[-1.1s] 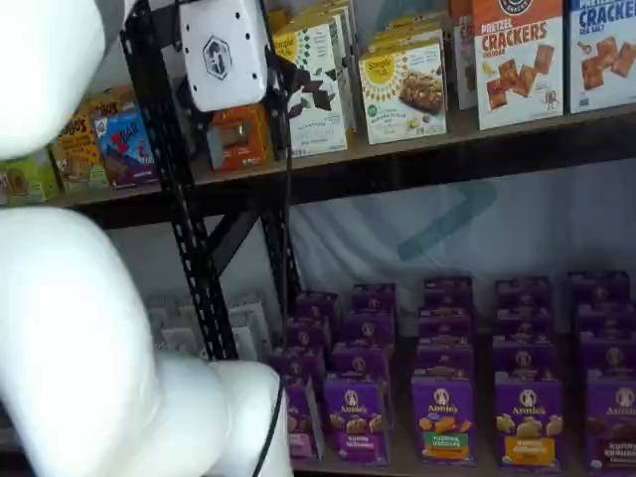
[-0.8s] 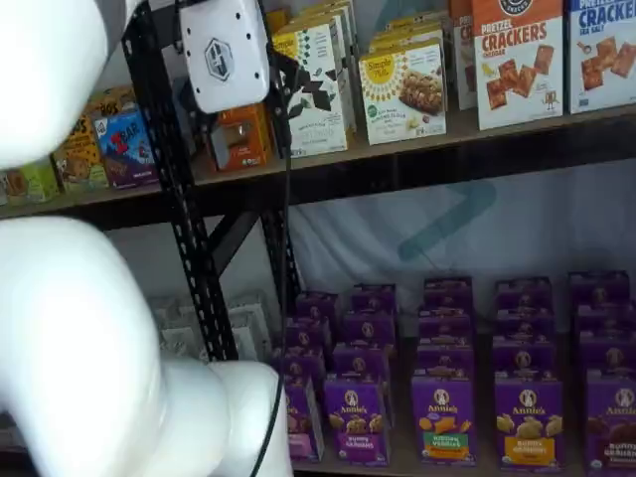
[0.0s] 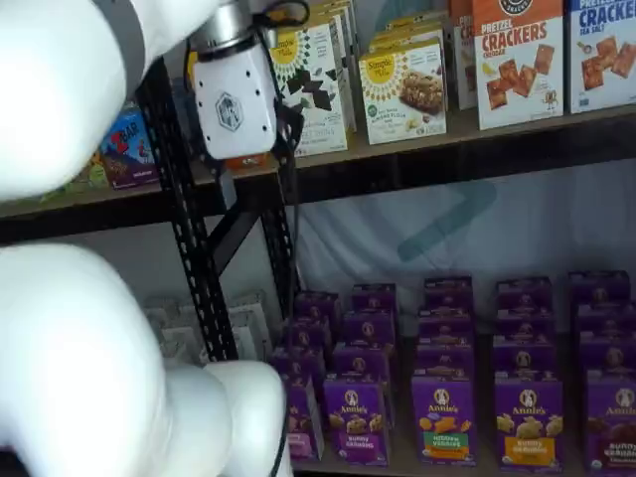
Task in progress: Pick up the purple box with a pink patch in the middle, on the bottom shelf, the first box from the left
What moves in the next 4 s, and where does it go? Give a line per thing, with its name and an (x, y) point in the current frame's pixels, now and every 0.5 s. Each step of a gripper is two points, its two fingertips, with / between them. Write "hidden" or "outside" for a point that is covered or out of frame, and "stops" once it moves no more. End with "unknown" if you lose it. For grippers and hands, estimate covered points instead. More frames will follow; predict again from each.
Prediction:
gripper: (232, 201)/(286, 195) (242, 246)/(293, 244) (254, 281)/(302, 280) (263, 309)/(308, 310) (267, 344)/(309, 344) (270, 374)/(311, 375) (270, 403)/(310, 407) (272, 424)/(311, 426) (274, 425)/(311, 428)

